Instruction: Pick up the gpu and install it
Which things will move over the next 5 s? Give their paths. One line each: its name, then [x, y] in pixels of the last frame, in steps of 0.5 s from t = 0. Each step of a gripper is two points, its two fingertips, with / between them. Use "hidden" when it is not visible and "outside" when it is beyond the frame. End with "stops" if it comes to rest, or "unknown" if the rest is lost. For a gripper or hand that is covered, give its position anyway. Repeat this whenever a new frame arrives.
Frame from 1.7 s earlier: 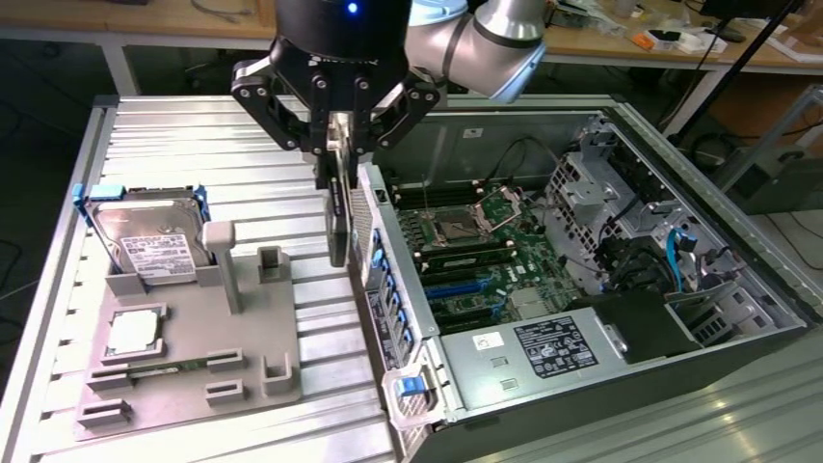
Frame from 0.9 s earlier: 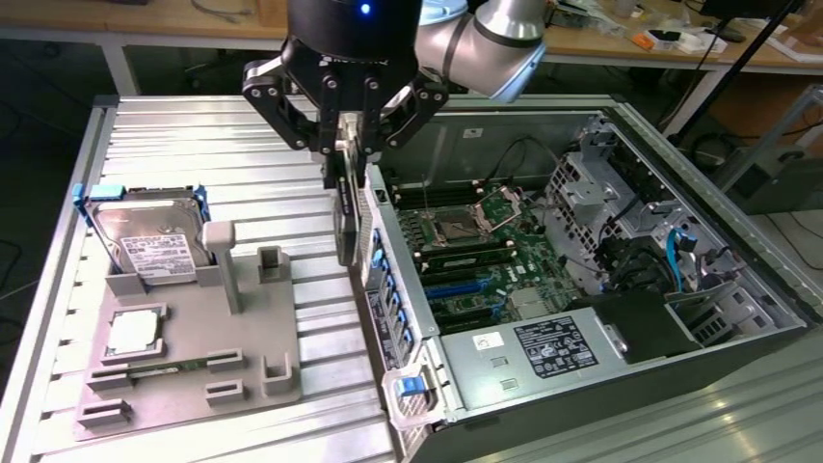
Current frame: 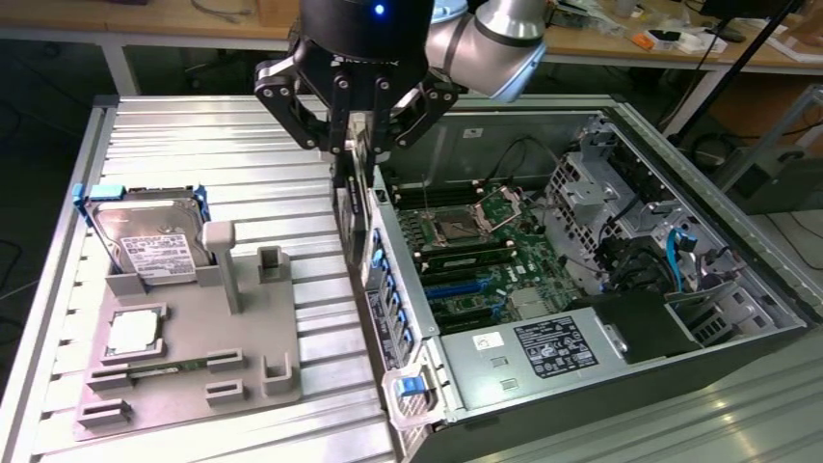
graphics card: [359, 193] [364, 193] [369, 193] [373, 192] [376, 192] [380, 192] [385, 191] [391, 190] [396, 190] [402, 189] [406, 189]
gripper: [364, 179]/[343, 179] [369, 178]/[348, 179] [373, 178]/[353, 178] [377, 178]/[357, 178] [381, 177]/[361, 178] [385, 177]/[365, 178] [390, 177]/[370, 177] [395, 176]/[375, 177] [400, 176]/[381, 177] [406, 176]/[386, 176] [411, 175]/[392, 176]

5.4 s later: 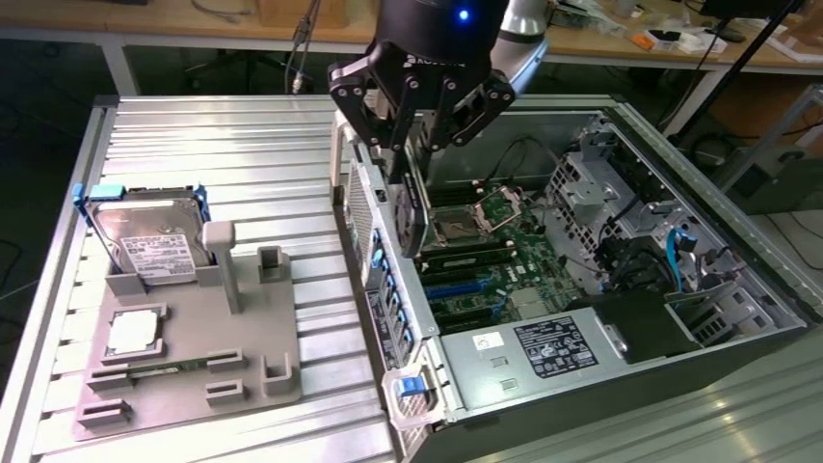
graphics card: [411, 189] [418, 188] [424, 188] [430, 188] [436, 187] [441, 186] [447, 186] [452, 185] [458, 185] [463, 184] [468, 183]
gripper: [415, 175]/[396, 175] [421, 175]/[402, 175] [427, 174]/[408, 175] [434, 174]/[415, 174] [438, 173]/[420, 174] [443, 173]/[424, 173] [447, 173]/[429, 173] [453, 172]/[434, 173] [458, 172]/[440, 172] [464, 172]/[446, 172] [469, 171]/[452, 172]

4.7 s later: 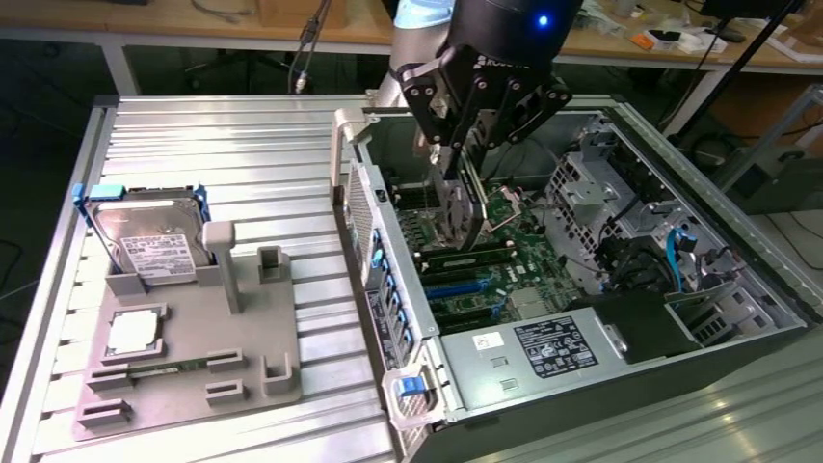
graphics card: [465, 184] [470, 183] [476, 183] [482, 182] [489, 182] [499, 180] [513, 178] [526, 177] [535, 176] [543, 176] [551, 176]
gripper: [466, 171]/[448, 172] [471, 171]/[453, 171] [475, 171]/[458, 171] [481, 170]/[463, 171] [485, 170]/[468, 170] [506, 169]/[490, 169] [518, 168]/[501, 168] [531, 167]/[515, 167] [550, 165]/[534, 166] [555, 165]/[539, 165] [559, 165]/[544, 165]

